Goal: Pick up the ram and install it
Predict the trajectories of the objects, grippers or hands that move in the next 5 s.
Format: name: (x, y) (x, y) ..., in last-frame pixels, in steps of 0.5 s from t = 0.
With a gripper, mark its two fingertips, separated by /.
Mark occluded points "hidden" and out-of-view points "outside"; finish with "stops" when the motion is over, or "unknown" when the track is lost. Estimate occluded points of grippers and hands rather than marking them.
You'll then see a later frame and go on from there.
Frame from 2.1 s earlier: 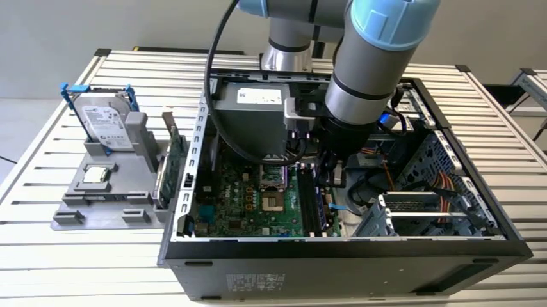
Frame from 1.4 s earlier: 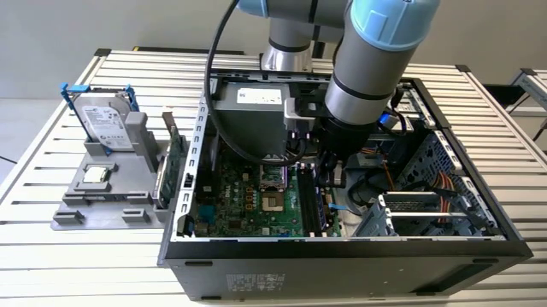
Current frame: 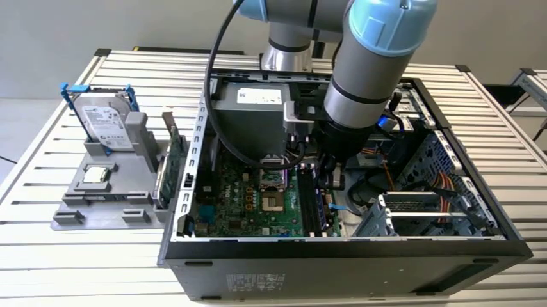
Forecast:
gripper: (319, 186)/(319, 186) (319, 187)/(319, 187) (318, 187)/(318, 187) (318, 187)/(318, 187) (318, 187)/(318, 187) (318, 187)/(318, 187) (318, 187)/(318, 187) (319, 185)/(319, 185) (321, 181)/(321, 181) (321, 179)/(321, 179) (323, 175)/(323, 175)

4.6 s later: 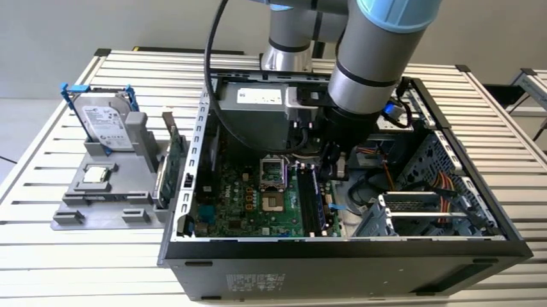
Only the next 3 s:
gripper: (322, 178)/(322, 178) (323, 174)/(323, 174) (325, 169)/(325, 169) (327, 164)/(327, 164) (328, 160)/(328, 160) stops

